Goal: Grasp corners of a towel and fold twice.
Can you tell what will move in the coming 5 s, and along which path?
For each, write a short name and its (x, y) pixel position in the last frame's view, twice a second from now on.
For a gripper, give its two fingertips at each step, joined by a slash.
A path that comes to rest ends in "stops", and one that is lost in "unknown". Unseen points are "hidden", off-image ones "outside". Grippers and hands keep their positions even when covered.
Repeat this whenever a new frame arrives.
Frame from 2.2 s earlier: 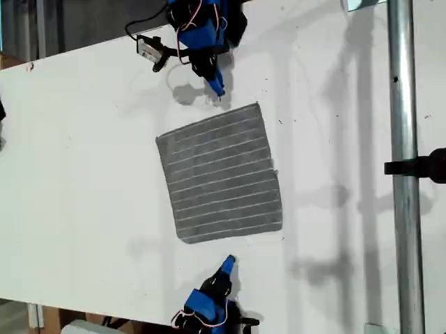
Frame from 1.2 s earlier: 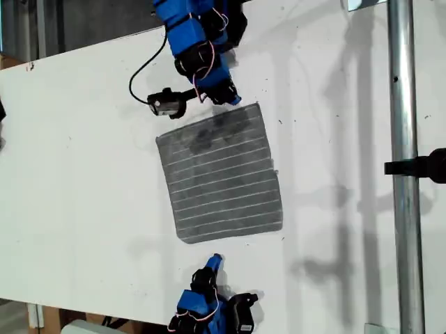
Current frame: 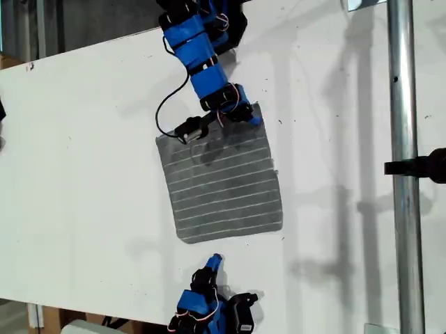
gray striped towel: (221, 175) (221, 175) (221, 175) (221, 175) (221, 175) (221, 175) (221, 175) (223, 175) (225, 174) (217, 176) (196, 180)
robot's left gripper: (218, 253)/(218, 253) (218, 253)/(218, 253) (218, 253)/(218, 253) (216, 257)/(216, 257) (250, 233)/(250, 234) (262, 229)/(246, 241) (275, 223)/(260, 236) (273, 221)/(272, 221) (282, 227)/(282, 227) (217, 218)/(217, 218) (177, 224)/(177, 225)
robot's right gripper: (244, 106)/(235, 90) (245, 113)/(239, 103) (249, 119)/(249, 119) (248, 119)/(248, 119) (248, 119)/(248, 118) (248, 119)/(247, 118) (248, 119)/(247, 118) (249, 117)/(248, 117) (265, 113)/(265, 113) (199, 133)/(199, 133) (159, 136)/(159, 136)

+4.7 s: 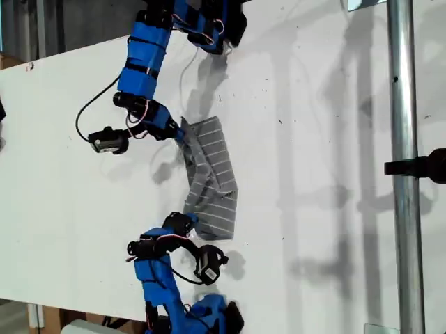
gray striped towel: (210, 178) (191, 181) (199, 178) (202, 178) (205, 178) (206, 177) (207, 172) (207, 167) (209, 157) (212, 145) (210, 152)
robot's left gripper: (198, 218)/(198, 218) (179, 227)/(179, 228) (215, 229)/(215, 229) (217, 243)/(210, 261) (220, 260)/(217, 276) (225, 260)/(225, 268) stops
robot's right gripper: (179, 134)/(179, 134) (159, 136)/(159, 135) (197, 129)/(197, 129) (204, 111)/(196, 98) (186, 91)/(182, 72) (190, 116)/(188, 95) (196, 130)/(193, 114) (197, 136)/(197, 135) (203, 76)/(203, 75) (198, 129)/(198, 128) (194, 156)/(194, 154)

